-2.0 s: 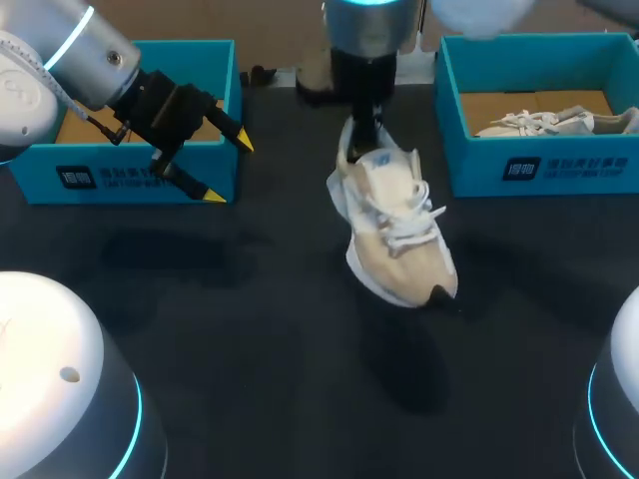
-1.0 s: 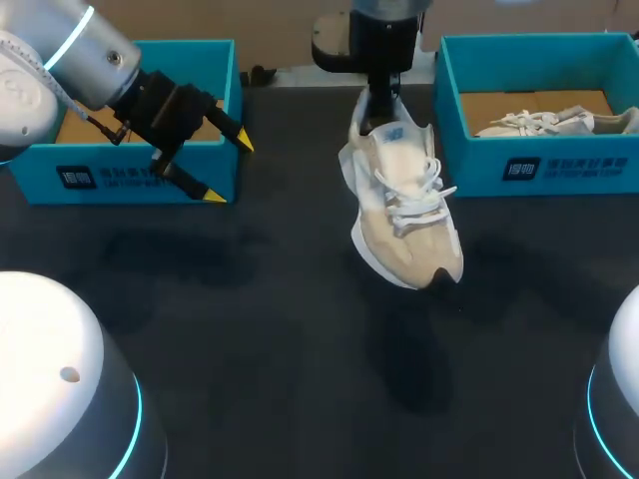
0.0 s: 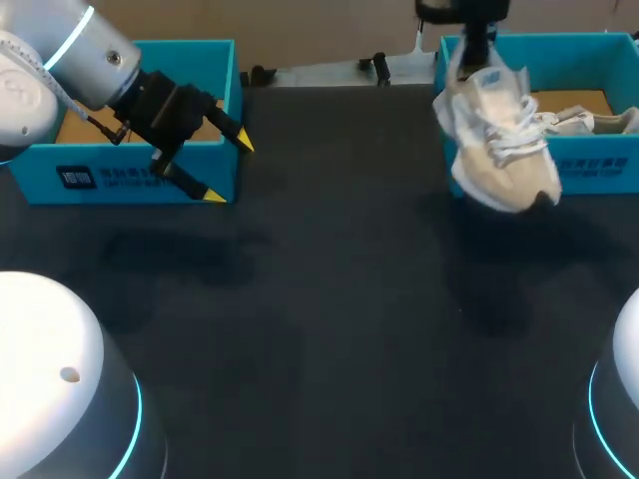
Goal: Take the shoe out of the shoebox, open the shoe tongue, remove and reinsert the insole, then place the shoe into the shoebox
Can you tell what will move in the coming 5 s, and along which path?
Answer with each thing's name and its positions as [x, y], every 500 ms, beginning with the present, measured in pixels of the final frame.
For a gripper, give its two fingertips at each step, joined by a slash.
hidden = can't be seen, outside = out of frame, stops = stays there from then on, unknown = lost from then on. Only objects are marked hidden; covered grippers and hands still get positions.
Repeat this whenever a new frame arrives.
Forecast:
beige and white sneaker: [497, 130] [546, 102] [561, 94] [569, 90] [607, 72] [617, 57] [620, 45] [604, 39] [585, 33] [570, 26] [562, 16]
robot's right gripper: [472, 71]/[471, 64] [525, 43]/[525, 36] [539, 38]/[538, 31] [542, 35]/[541, 28] [583, 19]/[582, 12] outside outside outside outside stops

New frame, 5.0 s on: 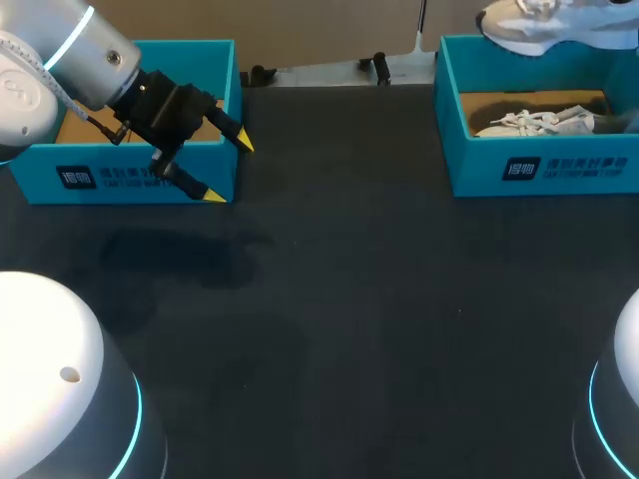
beige and white sneaker: [562, 16] [562, 16] [561, 22] [558, 34] [553, 49] [547, 61] [543, 76] [540, 87] stops
robot's right gripper: outside outside outside outside [628, 44]/[636, 43] [619, 56]/[627, 55] [613, 72]/[621, 71] [608, 85]/[616, 84] [606, 94]/[614, 93] [601, 95]/[619, 93] [592, 86]/[627, 84]

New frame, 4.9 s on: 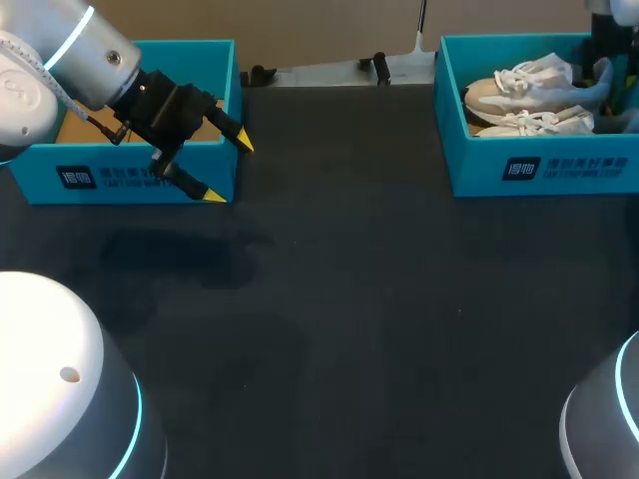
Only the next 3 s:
robot's left gripper: [247, 154]/[223, 200] [247, 154]/[223, 200] [247, 154]/[223, 200] [247, 154]/[223, 200] [243, 140]/[226, 185] [232, 120]/[237, 158] [206, 117]/[234, 144]
robot's right gripper: [596, 88]/[624, 86] [588, 71]/[634, 70] [588, 54]/[636, 57] [578, 59]/[627, 65] [578, 66]/[627, 70] [575, 86]/[626, 82] [571, 104]/[621, 95]

